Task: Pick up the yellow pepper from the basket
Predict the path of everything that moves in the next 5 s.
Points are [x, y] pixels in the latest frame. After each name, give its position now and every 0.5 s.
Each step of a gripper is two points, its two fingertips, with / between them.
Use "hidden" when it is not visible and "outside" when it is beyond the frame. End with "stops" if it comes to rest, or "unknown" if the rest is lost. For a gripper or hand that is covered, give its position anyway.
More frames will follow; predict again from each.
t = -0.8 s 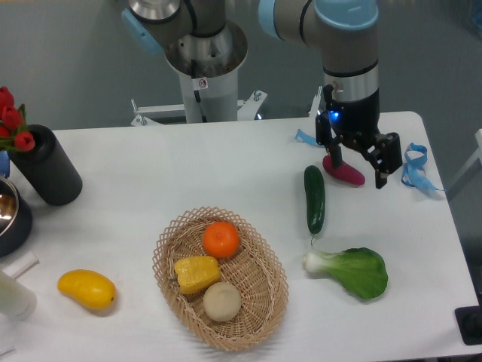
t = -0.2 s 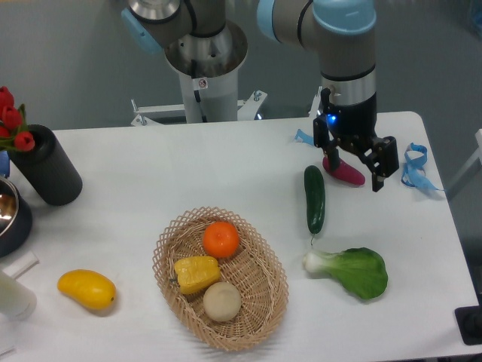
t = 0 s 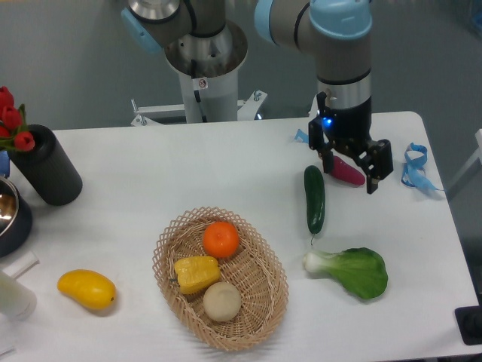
yellow bell pepper: [197, 274] [197, 274] [197, 274] [197, 274] [197, 274] [197, 274] [197, 274] [197, 274] [198, 275] [209, 274] [231, 271]
gripper: [373, 189]/[333, 170] [340, 217]/[299, 199] [300, 251]/[259, 231] [261, 271]/[231, 242] [232, 280]/[209, 248] [219, 284]/[198, 251] [204, 285]/[186, 252] [202, 287]/[184, 254] [198, 287]/[187, 268] [207, 280]/[197, 264] [237, 276]/[222, 262]

